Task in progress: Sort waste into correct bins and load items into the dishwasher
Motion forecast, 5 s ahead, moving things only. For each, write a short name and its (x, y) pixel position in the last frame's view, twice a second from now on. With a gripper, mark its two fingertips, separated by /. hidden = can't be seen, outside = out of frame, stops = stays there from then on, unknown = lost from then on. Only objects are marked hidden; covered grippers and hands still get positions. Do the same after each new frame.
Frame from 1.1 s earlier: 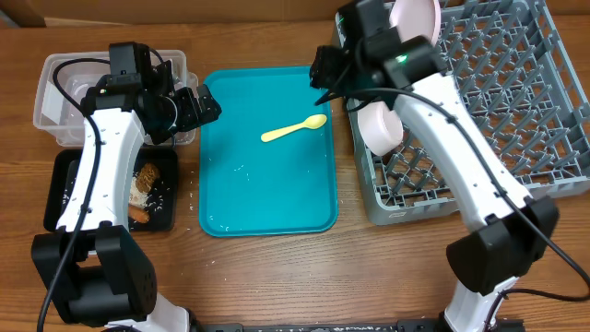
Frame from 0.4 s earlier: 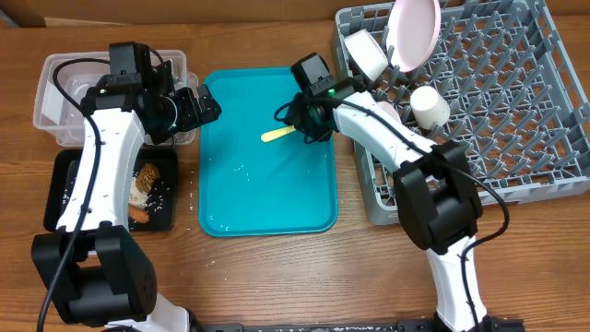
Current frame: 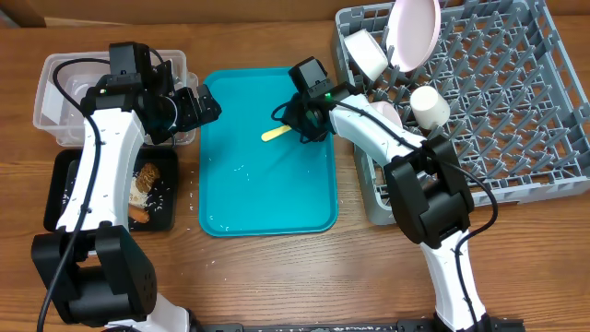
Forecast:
yellow plastic spoon: (293, 126) (289, 122) (311, 121) (394, 92) (432, 132) (444, 163) (451, 162) stops
robot's right gripper: (288, 120)/(302, 128) (293, 120)/(293, 120) (305, 131)/(306, 131) (404, 79)/(405, 79) (439, 139)/(439, 140) (437, 130)/(452, 168) (455, 98)/(502, 137) (521, 158)/outside (531, 145)/(585, 176) (463, 176)/(504, 190) (439, 183)/(486, 186)

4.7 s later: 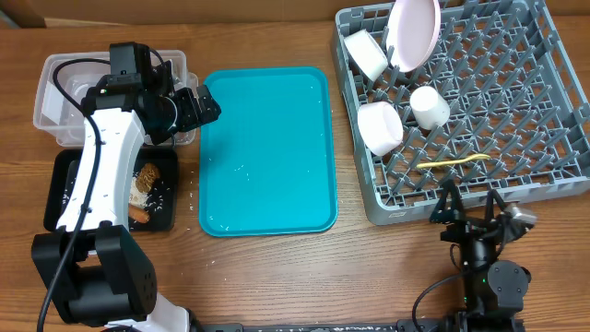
robot's left gripper: (181, 126)/(219, 109) (181, 126)/(219, 109) (181, 126)/(219, 109) (198, 83)/(247, 95) (172, 171)/(221, 176) (163, 196)/(211, 196) (152, 197)/(201, 194) stops
robot's right gripper: (450, 181)/(492, 190) (438, 184)/(486, 185) stops

